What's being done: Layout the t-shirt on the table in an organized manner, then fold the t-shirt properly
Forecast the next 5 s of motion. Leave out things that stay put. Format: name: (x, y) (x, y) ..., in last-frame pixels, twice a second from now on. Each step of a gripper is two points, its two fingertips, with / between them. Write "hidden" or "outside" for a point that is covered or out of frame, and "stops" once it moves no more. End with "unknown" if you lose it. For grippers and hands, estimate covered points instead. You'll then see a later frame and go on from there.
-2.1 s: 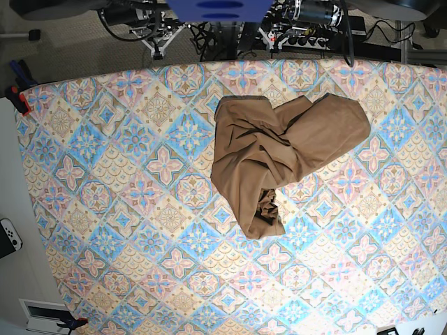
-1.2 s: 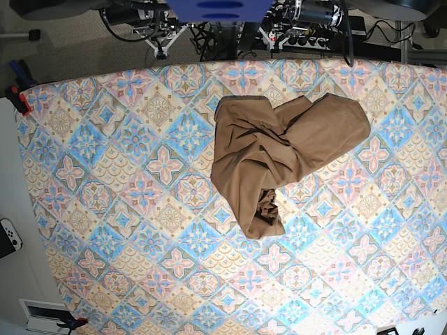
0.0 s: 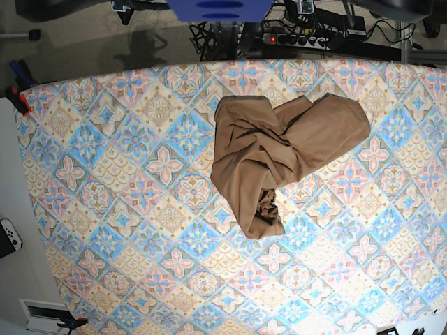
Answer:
brown t-shirt: (276, 151) (276, 151) (276, 151) (276, 151) (276, 151) (276, 151) (276, 151) (275, 151) (271, 149) (240, 148) (226, 149)
robot's left gripper: (291, 23)/(290, 23) (293, 41)/(293, 41) (310, 100)/(310, 100) (339, 124)/(332, 124) (355, 118)/(346, 118) (355, 119)/(347, 119) (353, 117)/(345, 117) (354, 121)/(345, 121) (353, 120)/(345, 120) (333, 117)/(325, 115) (325, 145)/(304, 139)
robot's right gripper: (127, 19)/(127, 19) (105, 39)/(104, 39) (113, 68)/(113, 68) (154, 79)/(134, 81) (207, 99)/(186, 108) (228, 150)/(206, 159) (221, 117)/(201, 123) (234, 104)/(216, 112) (202, 113)/(200, 114) (154, 139)/(152, 139) (139, 142)/(137, 142)

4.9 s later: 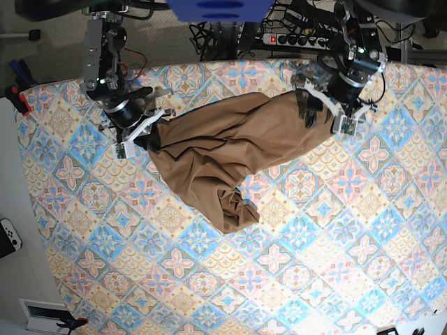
brown t-shirt: (229, 149) (215, 149) (200, 150) (198, 151) (198, 151) (203, 153) (207, 154) (211, 154) stops
robot's left gripper: (328, 135)/(307, 129) (316, 145)/(296, 135) (315, 139)/(298, 125) (283, 144)/(274, 135) (293, 150)/(291, 149) (340, 173)/(338, 173) (346, 161)/(344, 160) (359, 172)/(330, 160) (307, 130)/(280, 120) (298, 135)/(273, 129) (283, 154)/(283, 154)
robot's right gripper: (153, 139)/(151, 139) (127, 143)/(125, 143) (129, 143)/(127, 143) (129, 142)/(127, 142) (128, 142)/(126, 142) (106, 143)/(104, 143) (135, 131)/(134, 131) (138, 130)/(137, 130) (138, 129)/(137, 129) (138, 129)/(136, 129) (139, 122)/(137, 122)

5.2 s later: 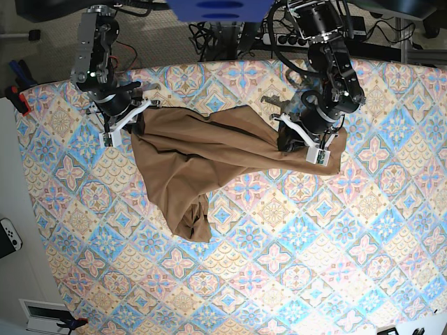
brown t-shirt: (213, 154) (215, 151) (218, 149) (215, 152) (215, 152) (222, 144) (230, 136) (243, 135) (262, 133) (267, 133) (267, 133)
robot's left gripper: (284, 155)/(283, 155) (303, 146)/(292, 142) (299, 135)/(285, 131) (266, 142)/(264, 141) (309, 160)/(307, 158) (323, 108)/(321, 107) (325, 95)/(323, 94) (364, 111)/(362, 110) (372, 106)/(371, 106) stops
robot's right gripper: (139, 122)/(137, 122) (139, 122)/(137, 122) (139, 122)/(137, 122) (139, 122)/(137, 122) (140, 123)/(138, 123) (143, 122)/(141, 122) (147, 106)/(143, 106) (150, 112)/(147, 112) (168, 107)/(150, 115) (170, 108)/(153, 115) (185, 108)/(169, 116)

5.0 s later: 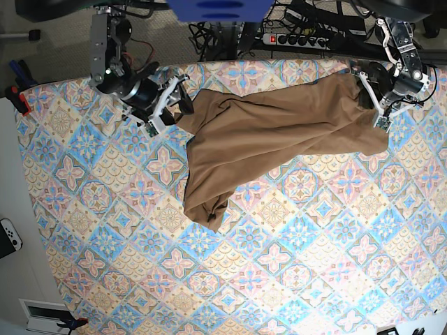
brown t-shirt: (267, 133) (267, 133) (264, 134) (246, 138) (249, 131) (250, 128) (250, 127) stops
robot's left gripper: (373, 107)/(371, 106) (373, 107)/(371, 106) (372, 107)/(371, 106) (360, 118)/(358, 117) (361, 104)/(360, 104) (369, 112)/(358, 107) (361, 119)/(350, 114) (364, 127)/(353, 123) (362, 122)/(351, 117) (373, 128)/(361, 124) (382, 139)/(371, 135)
robot's right gripper: (185, 108)/(169, 116) (189, 110)/(174, 117) (177, 112)/(176, 113) (119, 129)/(118, 129) (116, 114)/(115, 114) (135, 111)/(117, 114) (112, 116)/(93, 117) (153, 148)/(134, 154) (157, 176)/(140, 181) (181, 170)/(165, 176) (187, 169)/(177, 173)

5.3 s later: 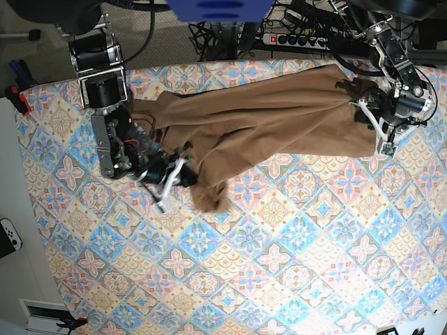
brown t-shirt: (253, 124) (227, 146) (201, 168) (186, 181) stops
robot's left gripper: (380, 136)/(369, 132) (378, 134)/(367, 130) (370, 132)/(359, 129) (359, 136)/(348, 132) (346, 142)/(335, 137) (346, 142)/(335, 136) (329, 144)/(314, 140) (291, 140)/(279, 138) (266, 149)/(253, 146) (263, 143)/(261, 143) (274, 135)/(273, 135)
robot's right gripper: (188, 171)/(187, 172) (117, 233)/(116, 232) (118, 241)/(97, 238) (79, 178)/(68, 171) (91, 148)/(83, 139) (92, 146)/(86, 137) (101, 151)/(94, 143) (102, 150)/(95, 143) (102, 150)/(95, 142) (105, 143)/(104, 142) (105, 143)/(104, 142)

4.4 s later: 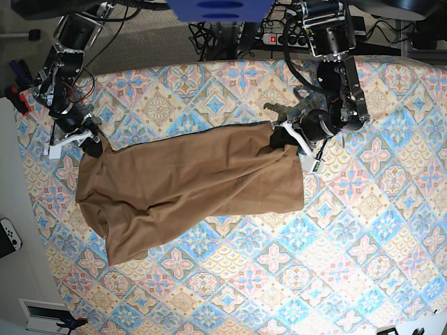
robot's left gripper: (262, 146)/(260, 145) (272, 135)/(270, 135) (291, 131)/(279, 126) (285, 132)/(284, 132) (298, 130)/(297, 130) (302, 129)/(290, 122) (329, 137)/(315, 128) (312, 178)/(297, 168) (263, 158)/(251, 143) (250, 134)/(236, 123) (277, 124)/(261, 116)

